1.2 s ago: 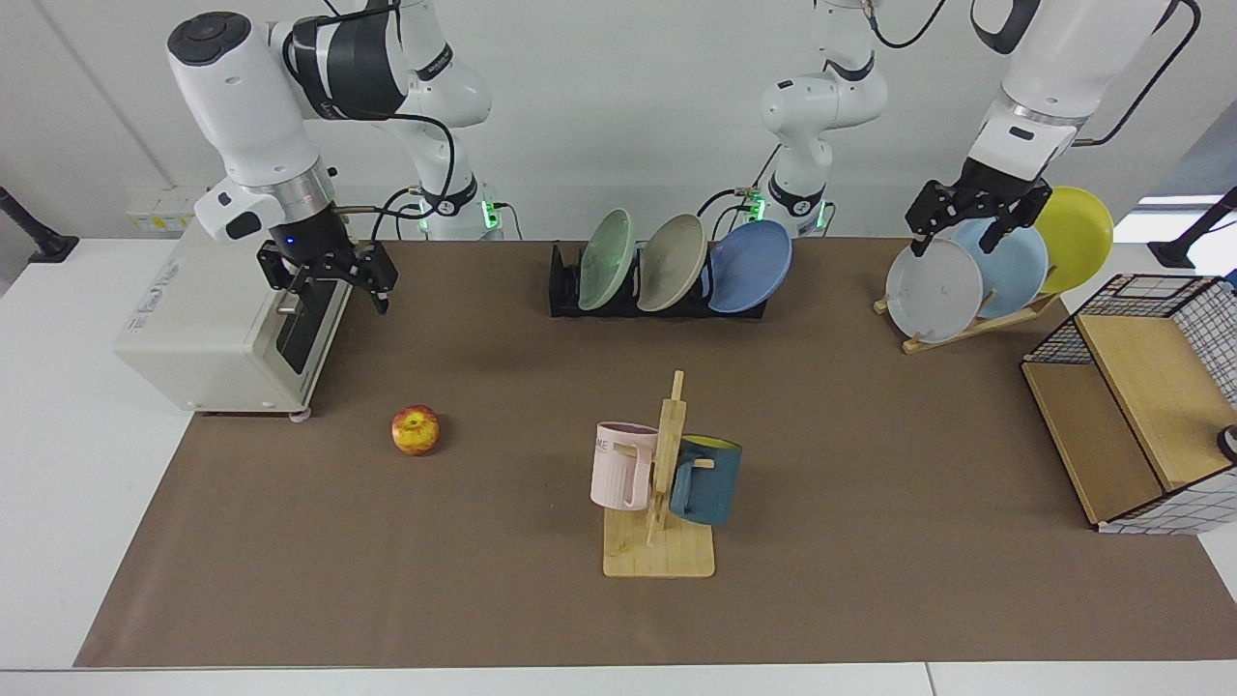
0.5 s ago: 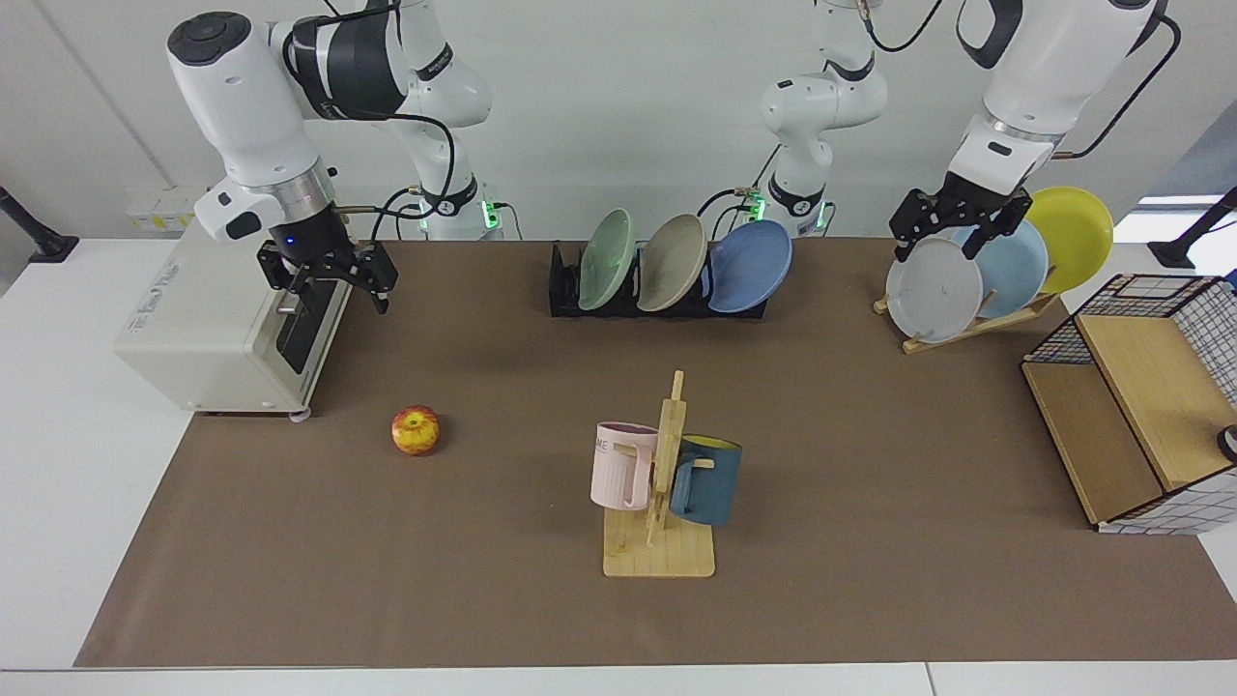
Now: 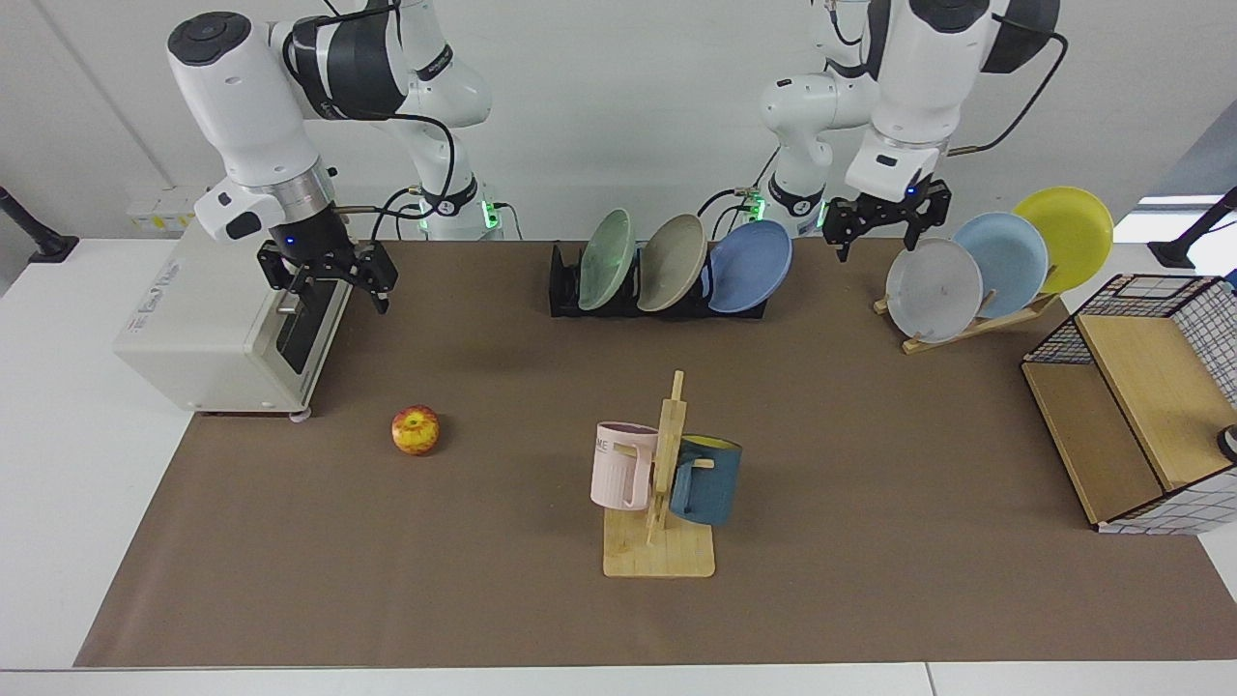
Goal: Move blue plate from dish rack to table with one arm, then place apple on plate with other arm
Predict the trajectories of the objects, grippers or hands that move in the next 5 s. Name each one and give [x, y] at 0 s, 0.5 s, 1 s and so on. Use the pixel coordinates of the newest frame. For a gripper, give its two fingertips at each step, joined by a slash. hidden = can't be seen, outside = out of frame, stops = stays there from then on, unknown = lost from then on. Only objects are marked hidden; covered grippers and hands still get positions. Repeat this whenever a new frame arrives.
blue plate: [746, 267] [746, 267] [746, 267] [746, 267] [747, 270] [755, 271] [775, 304] [736, 351] [679, 380] [639, 376] [645, 377]
red and yellow apple: [414, 429] [414, 429] [414, 429] [414, 429] [414, 429] [414, 429] [414, 429] [413, 430] [410, 432] [396, 412] [371, 349]
robot's left gripper: [840, 256]/[901, 245] [788, 255]/[842, 242] [776, 263]/[827, 252] [767, 266]/[812, 259] [785, 267]/[792, 267] [795, 254]/[799, 253] [827, 277]/[832, 276] [800, 338]/[804, 337] [717, 377]/[721, 377] [686, 365]/[690, 365] [691, 370]/[713, 368]
robot's right gripper: [318, 309]/[382, 310] [318, 309]/[382, 310] [318, 309]/[382, 310] [318, 309]/[382, 310] [320, 307]/[385, 308] [321, 334]/[386, 335] [363, 409]/[422, 409] [383, 425]/[437, 425] [395, 435]/[434, 434] [379, 426]/[423, 425] [353, 352]/[402, 352]

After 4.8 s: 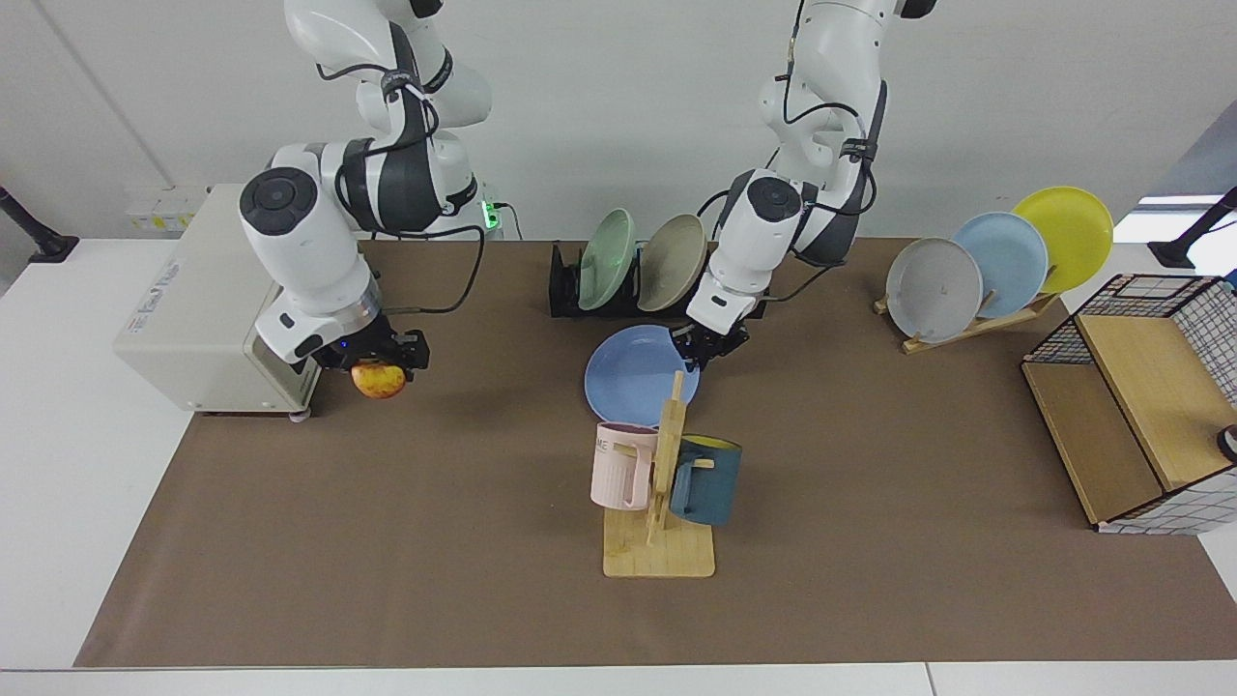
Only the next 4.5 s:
red and yellow apple: [379, 373] [369, 315] [413, 301] [505, 316] [601, 343] [639, 369] [641, 376] [630, 377] stops
robot's left gripper: [690, 367]/[698, 366] [696, 375]/[741, 371] [757, 364]/[809, 356] [855, 306]/[915, 300] [924, 272]/[988, 269] [913, 271]/[974, 271] stops
robot's right gripper: [363, 375]/[409, 375] [349, 310]/[398, 310] [380, 310]/[426, 311] [494, 316]/[539, 319] [591, 345]/[631, 348] [620, 379]/[657, 383] [623, 377]/[666, 382] [539, 383]/[595, 387] [385, 379]/[449, 380] [309, 309]/[377, 305]

